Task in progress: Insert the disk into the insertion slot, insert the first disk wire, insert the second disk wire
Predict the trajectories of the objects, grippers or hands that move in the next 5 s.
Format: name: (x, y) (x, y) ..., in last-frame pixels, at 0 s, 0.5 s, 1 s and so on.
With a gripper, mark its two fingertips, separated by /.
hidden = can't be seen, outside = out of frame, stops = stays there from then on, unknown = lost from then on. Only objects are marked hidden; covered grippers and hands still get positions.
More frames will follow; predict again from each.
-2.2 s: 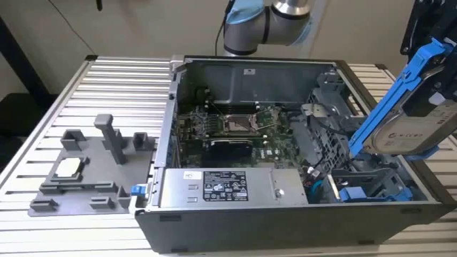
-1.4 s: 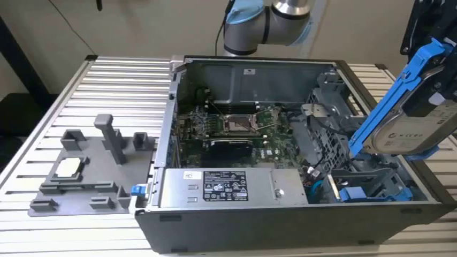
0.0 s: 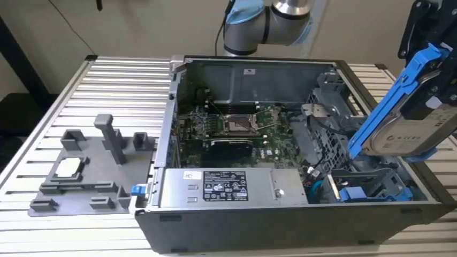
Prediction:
hard disk in blue caddy: (423, 111) (421, 114) (419, 116) (417, 119) (415, 122) (414, 124) (413, 125) (412, 126) (411, 127) (410, 129) (408, 131)
gripper: (398, 105)/(410, 119) (397, 107)/(408, 121) (395, 110)/(406, 123) (393, 113)/(404, 127) (391, 116)/(402, 130) (388, 119)/(399, 133) (387, 120)/(398, 134) (387, 121)/(397, 135) (387, 122)/(397, 135) (386, 124)/(396, 137) (384, 126)/(394, 140)

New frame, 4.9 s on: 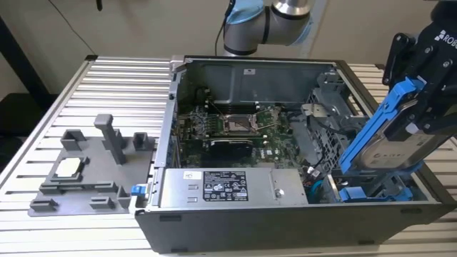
hard disk in blue caddy: (408, 131) (407, 132) (405, 134) (404, 135) (402, 137) (401, 139) (399, 141) (397, 143) (396, 144) (395, 146) (394, 148)
gripper: (384, 126)/(394, 139) (383, 127)/(393, 141) (381, 130)/(391, 144) (379, 131)/(389, 144) (377, 130)/(386, 144) (376, 132)/(385, 146) (374, 134)/(383, 148) (373, 136)/(382, 150) (373, 139)/(381, 152) (373, 140)/(381, 154) (372, 142)/(380, 156)

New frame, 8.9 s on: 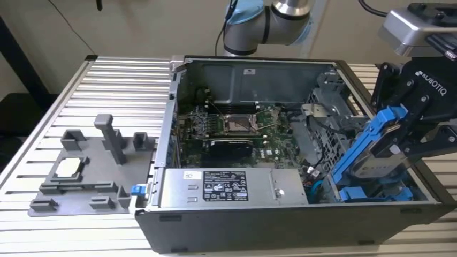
hard disk in blue caddy: (393, 148) (393, 148) (393, 148) (393, 148) (393, 148) (394, 149) (394, 150) (393, 152) (392, 154) (391, 156) (388, 157)
gripper: (371, 142)/(380, 156) (371, 144)/(379, 158) (369, 146)/(377, 160) (369, 146)/(377, 159) (370, 143)/(379, 156) (372, 145)/(380, 158) (371, 147)/(379, 161) (369, 149)/(377, 162) (373, 147)/(382, 161) (371, 151)/(379, 165) (367, 153)/(375, 167)

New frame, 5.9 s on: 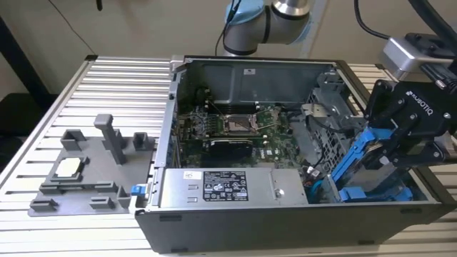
hard disk in blue caddy: (381, 161) (359, 190) stops
gripper: (362, 152)/(370, 165) (361, 147)/(373, 168) (364, 143)/(376, 164) (364, 143)/(377, 164) (365, 143)/(378, 164) (368, 143)/(381, 164) (372, 144)/(385, 165) (377, 145)/(391, 165) (386, 144)/(401, 165) (394, 144)/(409, 164) (397, 141)/(412, 160)

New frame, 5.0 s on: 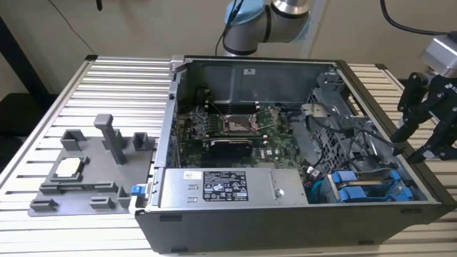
gripper: (397, 141)/(412, 160) (395, 138)/(410, 158) (395, 138)/(410, 157) (394, 138)/(410, 156) (394, 138)/(410, 156) (394, 138)/(411, 156) (395, 139)/(411, 157) (396, 142)/(409, 156) (397, 144)/(407, 154) (399, 147)/(404, 152) (399, 147)/(404, 152)

